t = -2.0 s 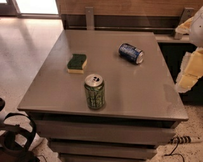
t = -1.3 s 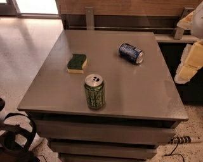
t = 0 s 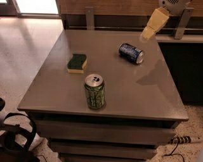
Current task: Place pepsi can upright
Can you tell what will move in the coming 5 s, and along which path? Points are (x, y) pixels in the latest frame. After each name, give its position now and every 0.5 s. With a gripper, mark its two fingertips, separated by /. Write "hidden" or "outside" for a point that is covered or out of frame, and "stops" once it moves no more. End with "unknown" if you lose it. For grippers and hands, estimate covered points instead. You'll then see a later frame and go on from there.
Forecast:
robot gripper: (143, 40)/(160, 21) (137, 41)/(157, 24) (131, 42)/(154, 27) (126, 45)/(149, 30) (122, 46)/(146, 32) (120, 49)/(143, 35) (120, 52)/(143, 37) (121, 54)/(145, 40) (121, 55)/(145, 41) (119, 55)/(142, 40) (119, 55)/(142, 41)

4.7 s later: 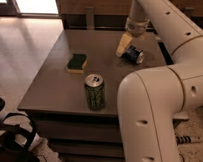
blue pepsi can: (131, 54) (131, 54) (131, 54) (131, 54) (131, 53) (129, 53) (129, 52) (128, 51) (135, 47) (144, 40) (145, 36)
robot gripper: (119, 55)/(141, 40) (119, 56)/(142, 41) (119, 56)/(144, 42) (120, 56)/(144, 44) (122, 55)/(138, 46) (123, 54)/(134, 46) (122, 53)/(132, 46) (121, 53)/(132, 46) (128, 48)/(138, 42) (138, 42)/(146, 35) (138, 37)/(146, 31)

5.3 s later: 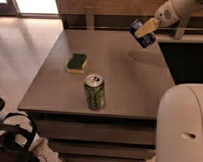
blue pepsi can: (142, 34) (141, 34) (140, 34) (140, 34) (142, 34) (140, 35) (134, 37) (128, 37) (127, 37) (127, 38) (128, 42)
robot gripper: (136, 35)/(144, 30) (135, 35)/(142, 30) (135, 35)/(141, 29) (135, 35)/(141, 29) (138, 34)/(144, 29) (135, 36)/(141, 30) (129, 38)/(135, 32) (123, 38)/(130, 32) (122, 38)/(128, 32) (123, 38)/(129, 33) (124, 41)/(130, 36)

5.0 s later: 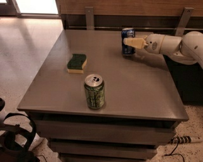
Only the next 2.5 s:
blue pepsi can: (128, 42) (129, 43) (129, 43) (128, 43) (127, 43) (117, 40)
robot gripper: (124, 41)/(130, 36) (125, 42)/(131, 38) (125, 42)/(131, 38) (124, 42)/(130, 38) (123, 42)/(129, 38) (122, 46)/(134, 38)

